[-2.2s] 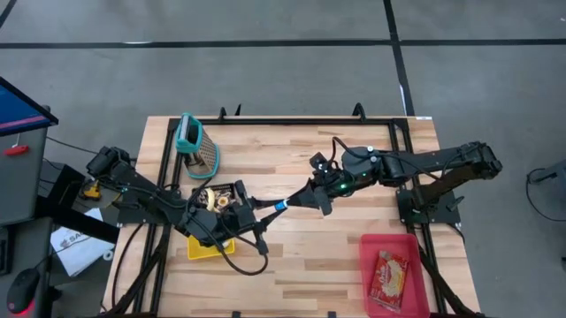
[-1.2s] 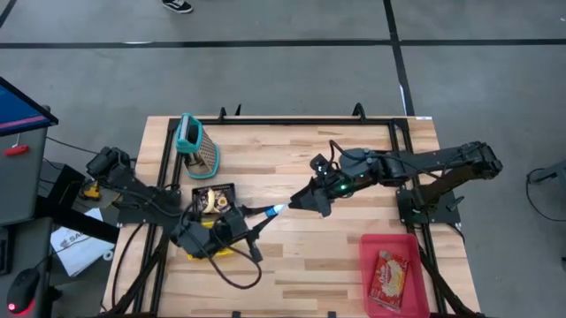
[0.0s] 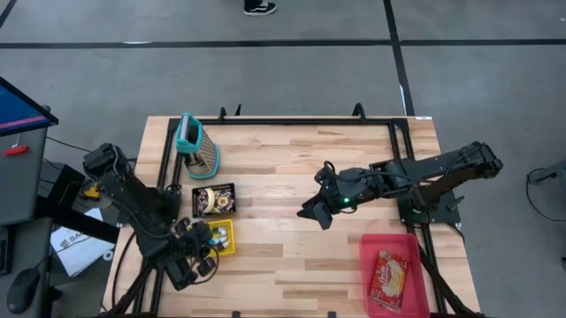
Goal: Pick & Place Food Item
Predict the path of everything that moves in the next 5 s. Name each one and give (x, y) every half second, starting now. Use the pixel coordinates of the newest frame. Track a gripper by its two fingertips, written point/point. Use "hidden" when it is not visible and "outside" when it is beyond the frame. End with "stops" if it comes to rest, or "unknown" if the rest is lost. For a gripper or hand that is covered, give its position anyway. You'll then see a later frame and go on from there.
robot's left gripper: (212, 242)/(214, 246) (207, 235)/(210, 238) (208, 231)/(213, 238) (221, 217)/(226, 225) (253, 193)/(253, 201) (252, 164)/(251, 171) (208, 169)/(207, 175) (218, 179)/(217, 185) (223, 188)/(222, 194) (227, 189)/(227, 194) (229, 191)/(229, 196)
robot's right gripper: (297, 214)/(302, 207) (297, 212)/(302, 205) (297, 210)/(302, 204) (299, 211)/(305, 204) (297, 202)/(303, 196) (296, 193)/(302, 189) (291, 185)/(298, 181) (284, 179)/(289, 175) (284, 177)/(289, 174) (273, 173)/(278, 166) (293, 164)/(295, 151)

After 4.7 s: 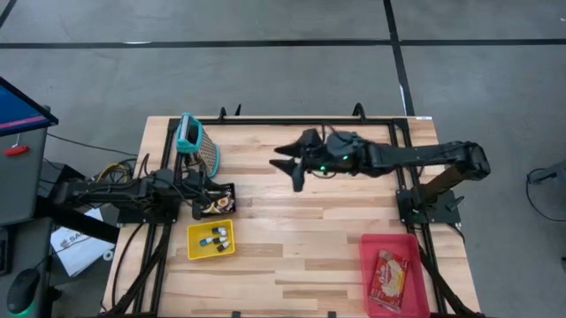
robot's right gripper: (270, 160)/(274, 151) (319, 171)/(320, 157) (358, 177)/(359, 166) (358, 181)/(359, 170) (355, 184)/(356, 173) stops

